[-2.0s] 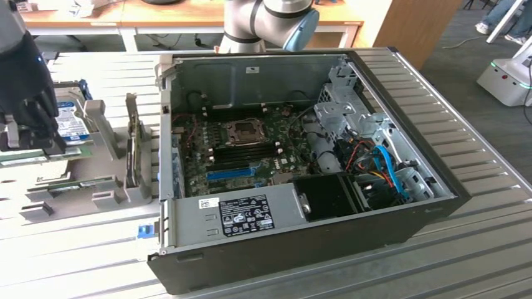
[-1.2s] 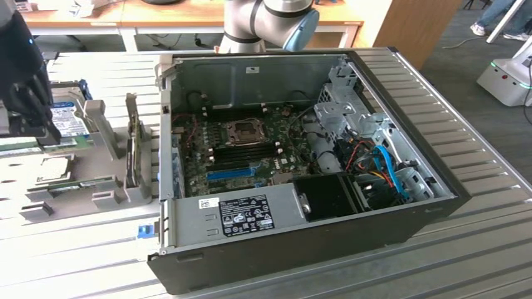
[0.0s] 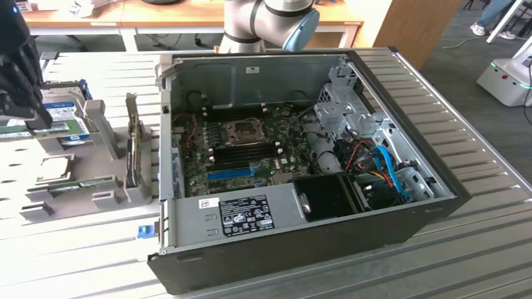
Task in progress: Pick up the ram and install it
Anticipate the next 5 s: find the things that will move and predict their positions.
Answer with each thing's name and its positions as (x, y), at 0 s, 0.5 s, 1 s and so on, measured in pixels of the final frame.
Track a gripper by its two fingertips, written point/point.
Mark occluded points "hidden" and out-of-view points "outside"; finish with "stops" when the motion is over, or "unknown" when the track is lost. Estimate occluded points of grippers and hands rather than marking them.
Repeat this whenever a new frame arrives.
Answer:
green RAM stick: (25, 130) (20, 123) (14, 116) (8, 108) (4, 102) (1, 99) (1, 98) (2, 98) (8, 97) (15, 96) (18, 96)
black robot gripper: (39, 129)/(41, 125) (34, 121)/(36, 117) (30, 113)/(31, 109) (25, 106)/(27, 102) (21, 99)/(22, 96) (19, 96)/(20, 92) (19, 95)/(21, 91) (21, 95)/(22, 91) (28, 94)/(30, 91) (35, 94)/(37, 91) (38, 93)/(40, 90)

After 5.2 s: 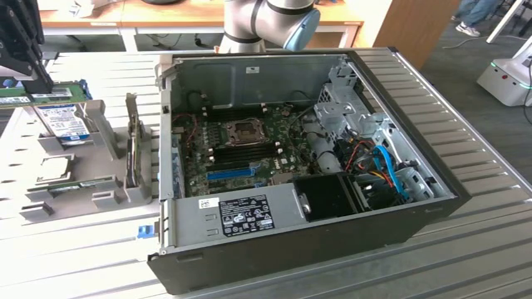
green RAM stick: (19, 96) (19, 96) (21, 96) (28, 96) (36, 95) (43, 95) (51, 95) (58, 94) (66, 94) (73, 94) (81, 93)
black robot gripper: (39, 93)/(41, 90) (39, 93)/(41, 90) (41, 93)/(43, 90) (48, 93)/(49, 89) (56, 92)/(57, 89) (64, 92)/(65, 88) (72, 91)/(73, 88) (79, 91)/(81, 88) (87, 91)/(89, 87) (95, 90)/(97, 87) (103, 90)/(105, 87)

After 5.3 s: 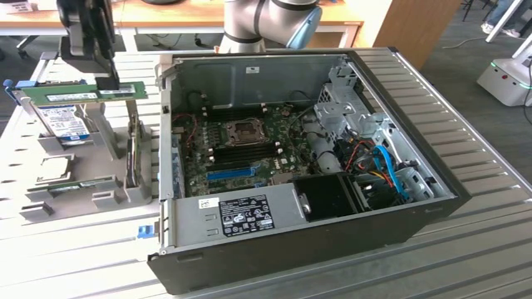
green RAM stick: (86, 93) (95, 92) (103, 92) (111, 92) (119, 91) (126, 91) (131, 91) (135, 91) (139, 91) (145, 90) (153, 90)
black robot gripper: (108, 90)/(110, 86) (117, 89)/(118, 86) (126, 89)/(126, 85) (134, 88)/(135, 85) (141, 88)/(141, 84) (147, 87)/(148, 84) (151, 87)/(152, 84) (155, 87)/(156, 84) (160, 87)/(161, 84) (166, 86)/(166, 83) (174, 86)/(175, 82)

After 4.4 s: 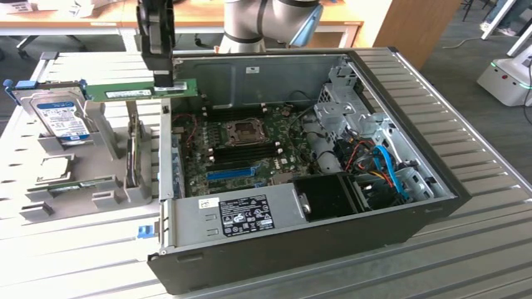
green RAM stick: (143, 91) (151, 90) (161, 89) (172, 89) (180, 88) (188, 88) (194, 88) (199, 87) (205, 87) (211, 86) (216, 86)
black robot gripper: (164, 86)/(165, 83) (173, 86)/(173, 83) (182, 85)/(183, 82) (194, 85)/(194, 81) (202, 84)/(202, 81) (209, 84)/(209, 80) (215, 83)/(215, 80) (221, 83)/(221, 80) (227, 83)/(227, 79) (233, 82)/(233, 79) (238, 82)/(238, 79)

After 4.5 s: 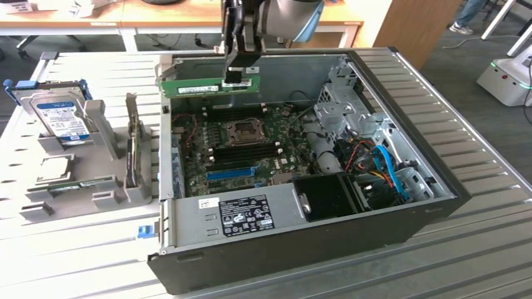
green RAM stick: (211, 86) (216, 86) (221, 86) (226, 86) (231, 86) (234, 86) (235, 87) (235, 90) (235, 95) (235, 98) (235, 101)
black robot gripper: (233, 82)/(233, 79) (238, 82)/(238, 79) (243, 82)/(243, 78) (249, 82)/(249, 78) (253, 81)/(253, 78) (257, 81)/(257, 78) (257, 83)/(257, 79) (257, 86)/(257, 83) (257, 91)/(257, 87) (256, 94)/(256, 91) (256, 97)/(256, 94)

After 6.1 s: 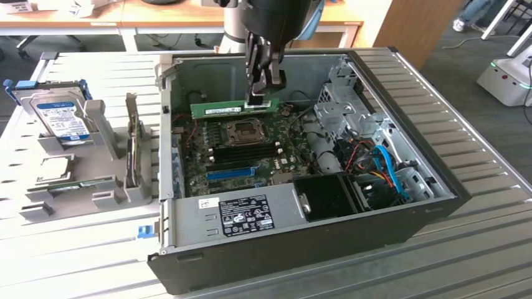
green RAM stick: (235, 109) (235, 110) (235, 111) (235, 112) (238, 113) (240, 113) (242, 113) (244, 114) (248, 114) stops
black robot gripper: (255, 105)/(255, 101) (255, 106)/(255, 103) (254, 107)/(254, 104) (254, 108)/(254, 105) (257, 109)/(257, 105) (259, 109)/(259, 106) (261, 110)/(261, 106) (263, 110)/(263, 107) (267, 110)/(267, 107) stops

